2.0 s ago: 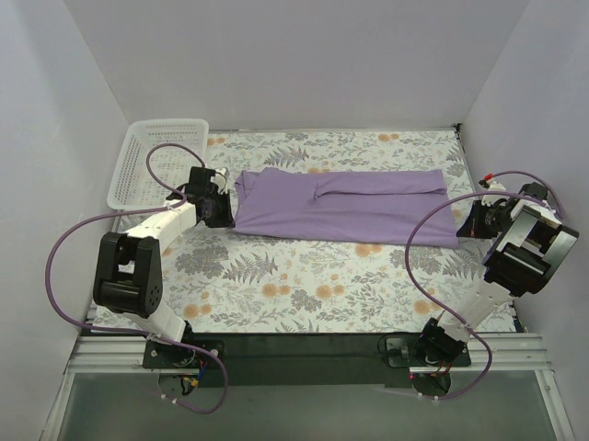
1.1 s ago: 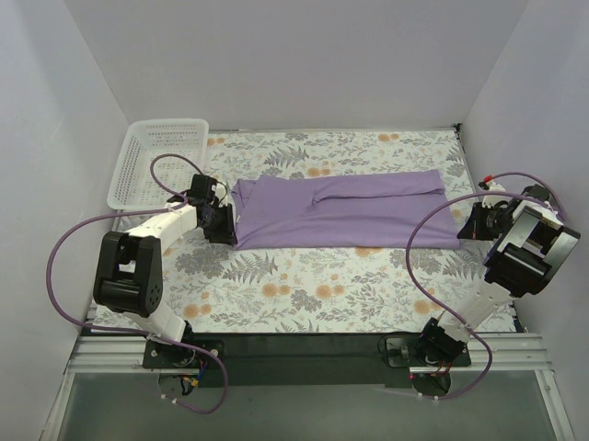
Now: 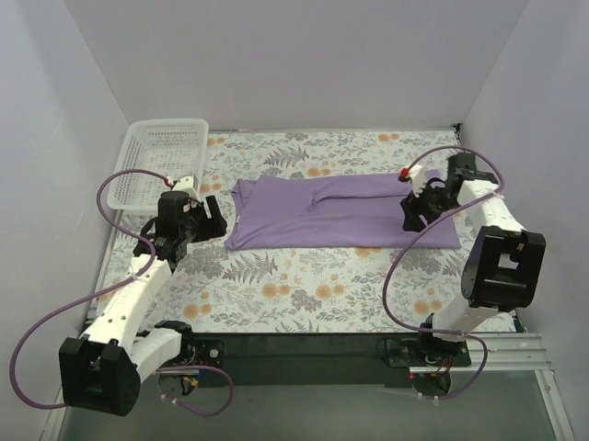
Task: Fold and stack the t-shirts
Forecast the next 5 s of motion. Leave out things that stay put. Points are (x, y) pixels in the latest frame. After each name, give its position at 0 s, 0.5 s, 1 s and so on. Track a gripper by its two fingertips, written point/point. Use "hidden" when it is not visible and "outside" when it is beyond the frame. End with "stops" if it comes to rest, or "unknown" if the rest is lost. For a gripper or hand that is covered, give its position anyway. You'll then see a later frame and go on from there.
purple t-shirt: (343, 211) (343, 211) (343, 211) (342, 225) (341, 239) (341, 239) (341, 239) (340, 237) (346, 226) (358, 211) (358, 211)
robot's left gripper: (202, 227)/(225, 223) (193, 220)/(217, 215) (192, 219)/(216, 214) (193, 218)/(217, 213) (195, 219)/(219, 214) (198, 220)/(221, 216) (199, 222)/(222, 217) (201, 222)/(224, 218) (204, 223)/(227, 219) (236, 228)/(253, 220) (277, 236)/(288, 226)
robot's right gripper: (402, 229)/(412, 215) (339, 250)/(339, 232) (342, 248)/(343, 237) (342, 250)/(342, 250) (343, 281)/(341, 263) (311, 195)/(318, 184) (296, 203)/(306, 198) (292, 208)/(294, 207) (314, 177)/(314, 177) (349, 158)/(369, 156) (383, 232)/(396, 209)

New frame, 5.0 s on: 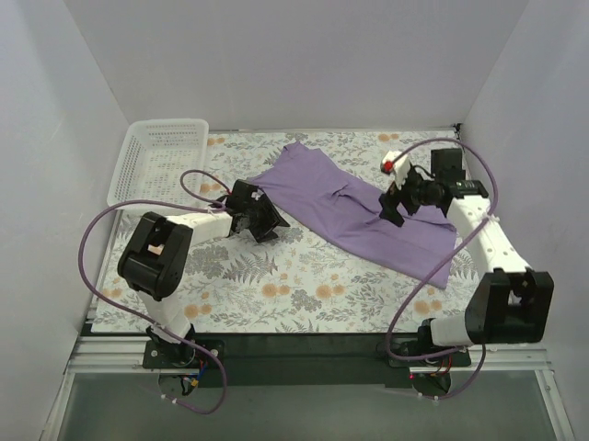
purple t-shirt: (358, 211) (358, 211) (358, 212) (358, 217) (357, 235) (357, 236) (354, 234) (342, 228) (333, 224) stops
robot's left gripper: (276, 235)/(288, 225) (255, 218)/(270, 209) (241, 234)/(256, 226) (243, 240)/(258, 232) (253, 245)/(269, 235) (263, 214)/(276, 203) (265, 195)/(267, 194) (245, 178)/(250, 175) (237, 168)/(252, 160) (238, 231)/(251, 224) (253, 267)/(264, 259)
robot's right gripper: (380, 215)/(395, 192) (387, 286)/(393, 263) (392, 269)/(396, 258) (382, 279)/(382, 279) (359, 287)/(359, 267) (385, 225)/(400, 211) (379, 231)/(392, 219) (379, 232)/(392, 221) (379, 221)/(393, 214) (380, 226)/(392, 221) (386, 229)/(395, 225)

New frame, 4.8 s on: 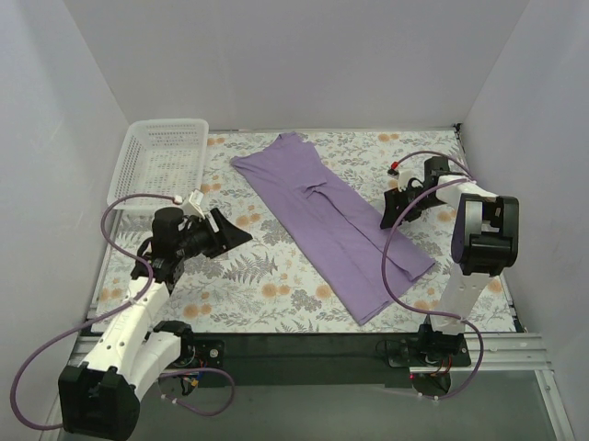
purple t-shirt: (333, 224) (333, 224) (333, 224) (332, 229) (333, 235) stops
robot's left gripper: (239, 242)/(251, 235) (266, 277)/(277, 269) (279, 286)/(291, 279) (282, 287)/(293, 280) (287, 293)/(299, 286) (293, 305)/(307, 299) (300, 305)/(314, 299) (300, 303)/(315, 297) (300, 302)/(315, 296) (289, 294)/(307, 288) (276, 283)/(294, 276)
robot's right gripper: (381, 227)/(393, 222) (388, 231)/(394, 229) (389, 234)/(391, 234) (388, 243)/(388, 243) (390, 254)/(390, 254) (393, 260)/(398, 257) (395, 237)/(406, 228) (388, 240)/(398, 231) stops

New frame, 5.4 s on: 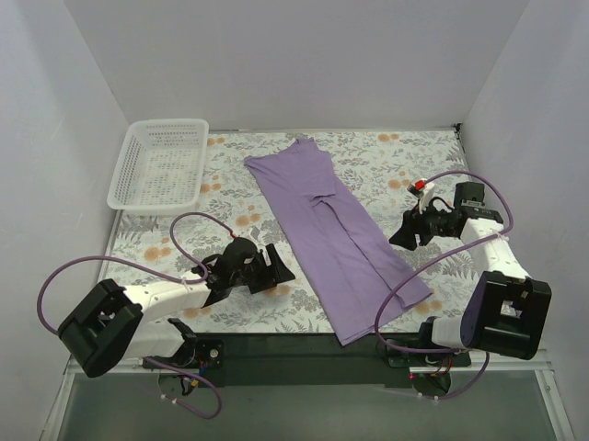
robot's left gripper: (276, 283)/(294, 276) (273, 278)/(291, 271) (263, 245)/(285, 237) (238, 225)/(266, 227) stops
robot's right gripper: (389, 240)/(399, 230) (389, 240)/(399, 231) (388, 236)/(398, 227) (352, 180)/(361, 176) (332, 161)/(340, 166) (327, 159)/(332, 165) (327, 161)/(329, 164) (330, 161)/(330, 161) (331, 159)/(331, 159) (325, 160)/(325, 160) (317, 166)/(317, 166)

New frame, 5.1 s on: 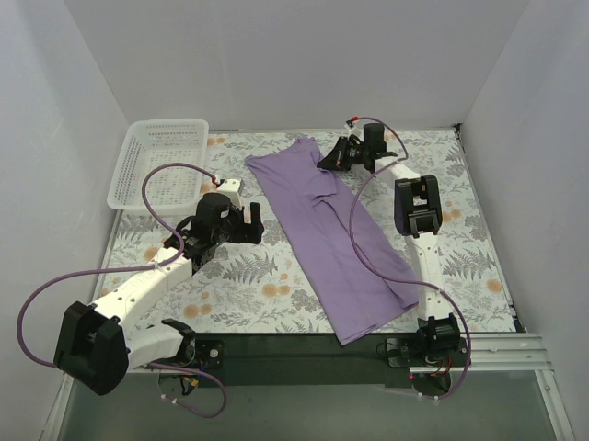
robot's left gripper: (234, 224)/(263, 228) (235, 224)/(263, 227) (235, 224)/(263, 227) (241, 224)/(271, 229) (304, 271)/(319, 298) (328, 317)/(338, 347) (342, 312)/(354, 340) (348, 313)/(359, 335) stops
robot's right gripper: (317, 166)/(317, 166) (312, 164)/(313, 164) (303, 168)/(308, 167) (329, 162)/(335, 153) (376, 251)/(378, 223) (389, 283)/(387, 256) (396, 282)/(396, 257) stops

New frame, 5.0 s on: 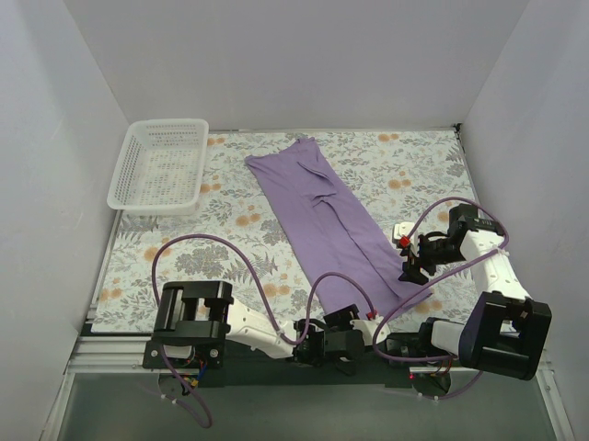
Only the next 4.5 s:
robot's left gripper: (347, 316)/(357, 336) (346, 314)/(357, 335) (338, 310)/(353, 337) (342, 322)/(352, 345) (352, 326)/(357, 336) (352, 328)/(353, 331) (350, 327)/(351, 331) stops

